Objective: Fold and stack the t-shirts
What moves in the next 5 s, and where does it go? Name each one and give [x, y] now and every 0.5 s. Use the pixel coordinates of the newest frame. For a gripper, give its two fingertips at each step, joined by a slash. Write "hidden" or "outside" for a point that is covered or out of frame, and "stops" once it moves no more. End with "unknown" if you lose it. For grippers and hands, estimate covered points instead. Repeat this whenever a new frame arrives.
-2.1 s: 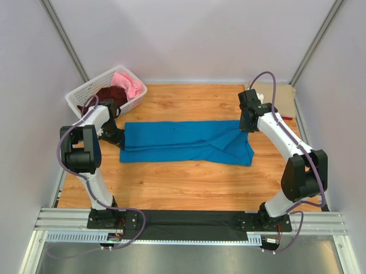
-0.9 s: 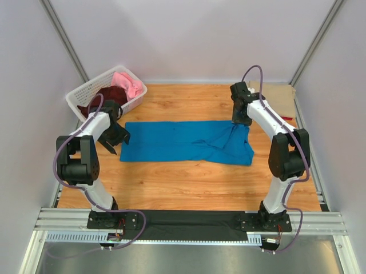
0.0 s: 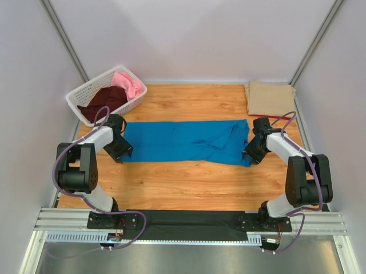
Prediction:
robot's left gripper: [122, 162]/[129, 156] [126, 158]/[126, 158] [122, 164]/[128, 159] [124, 118]/[135, 112] [133, 138]/[145, 133] stops
robot's right gripper: [244, 158]/[249, 163] [251, 162]/[251, 162] [253, 165]/[255, 167] [239, 149]/[244, 153] [225, 148]/[229, 153] [222, 148]/[224, 150] [219, 138]/[219, 138] [210, 136]/[212, 137] [227, 131]/[231, 132] [202, 140]/[204, 140] [204, 135]/[208, 136]

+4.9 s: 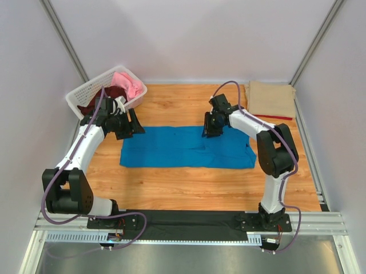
blue t-shirt: [189, 147] [189, 147] [189, 147] [189, 147] [189, 147] [189, 147] [190, 148] [192, 149] [190, 150] [179, 157] [178, 157]
robot's left gripper: [133, 136]/[144, 132] [142, 149]/[153, 145] [137, 158]/[149, 153] [137, 159]/[148, 154] [137, 159]/[148, 154] [134, 159]/[146, 155] [132, 160]/[144, 156] [143, 140]/[155, 135] [140, 150]/[152, 146] [122, 169]/[134, 163] [121, 147]/[133, 140]
robot's right gripper: [203, 136]/[207, 137] [237, 154]/[240, 156] [252, 163]/[255, 165] [256, 164]/[258, 165] [255, 158]/[257, 159] [250, 166]/[252, 167] [253, 165]/[255, 166] [257, 153]/[261, 155] [252, 147]/[256, 149] [234, 144]/[238, 147] [221, 146]/[226, 150]

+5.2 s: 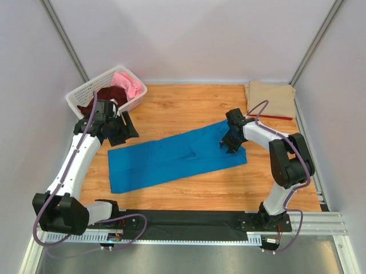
blue t-shirt: [177, 158] [170, 149] [168, 146] [169, 147] [170, 148] [172, 146] [176, 142] [180, 139] stops
robot's left gripper: [126, 141]/[138, 135] [146, 152]/[156, 150] [153, 171]/[162, 170] [158, 179]/[168, 177] [156, 183]/[167, 181] [154, 173]/[165, 171] [155, 169]/[167, 169] [152, 162]/[164, 161] [129, 141]/[140, 137] [129, 148]/[140, 144] [129, 148]/[140, 145]
robot's right gripper: [222, 148]/[226, 151] [212, 128]/[216, 129] [203, 112]/[208, 114] [210, 119]/[219, 124] [220, 123]/[227, 128] [226, 117]/[226, 117] [226, 101]/[227, 102] [224, 118]/[228, 121] [179, 163]/[179, 163] [169, 183]/[169, 183] [164, 189]/[164, 189]

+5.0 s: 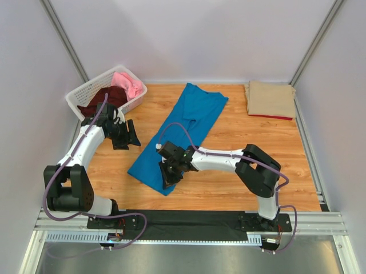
blue t-shirt: [180, 139] [180, 139] [181, 142] [188, 147] [192, 151] stops
robot's left gripper: [129, 148]/[140, 145] [127, 149]/[138, 145] [129, 151]/[141, 148] [149, 173]/[160, 174] [155, 188]/[166, 189] [159, 191]/[168, 191] [158, 192]/[167, 192] [159, 196]/[166, 196] [159, 198]/[165, 198] [157, 199]/[164, 198] [161, 200]/[165, 199]
robot's right gripper: [164, 188]/[164, 188] [166, 194]/[166, 194] [174, 198]/[174, 198] [199, 208]/[199, 208] [210, 209]/[212, 209] [216, 206]/[221, 206] [207, 202]/[212, 203] [209, 206]/[214, 207] [208, 207]/[211, 208] [214, 208]/[214, 208] [215, 208]/[215, 208]

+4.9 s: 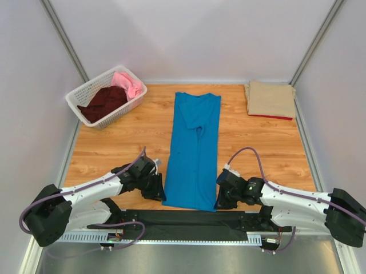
blue t-shirt: [194, 151] [195, 152] [195, 151] [196, 145] [196, 135] [196, 132] stops
robot's left gripper: [161, 199]/[165, 199] [165, 203]/[165, 203] [168, 201]/[168, 201] [175, 180]/[175, 180] [174, 146]/[174, 146] [173, 138]/[173, 138] [174, 132]/[174, 132] [174, 130]/[174, 130] [167, 130]/[169, 130] [172, 133]/[175, 132] [169, 144]/[171, 143]
robot's right gripper: [215, 208]/[215, 208] [216, 208]/[216, 208] [220, 205]/[220, 205] [219, 185]/[219, 185] [218, 152]/[218, 152] [217, 139]/[217, 139] [217, 135]/[217, 135] [219, 133]/[219, 133] [220, 131]/[222, 131] [218, 138]/[220, 138] [216, 148]/[218, 148]

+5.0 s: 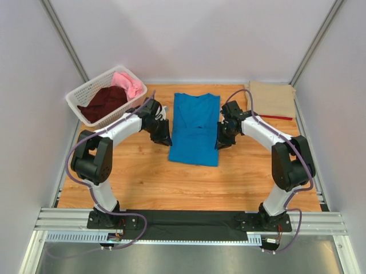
blue t-shirt: [195, 130] [195, 130] [195, 130] [195, 130] [195, 130] [194, 131] [192, 132] [192, 140] [191, 142] [191, 136] [192, 132]
robot's left gripper: [169, 145]/[172, 145] [172, 162]/[174, 161] [167, 158]/[171, 158] [165, 164]/[169, 163] [165, 163]/[169, 162] [169, 162]/[171, 161] [170, 166]/[170, 166] [172, 176]/[172, 176] [169, 171]/[169, 171] [168, 151]/[168, 151] [169, 127]/[169, 127]
robot's right gripper: [216, 148]/[217, 148] [217, 161]/[218, 161] [217, 161]/[221, 162] [214, 167]/[218, 168] [214, 167]/[216, 168] [215, 168]/[215, 168] [215, 168]/[215, 168] [217, 179]/[217, 179] [218, 171]/[218, 171] [214, 152]/[214, 152] [216, 127]/[216, 127]

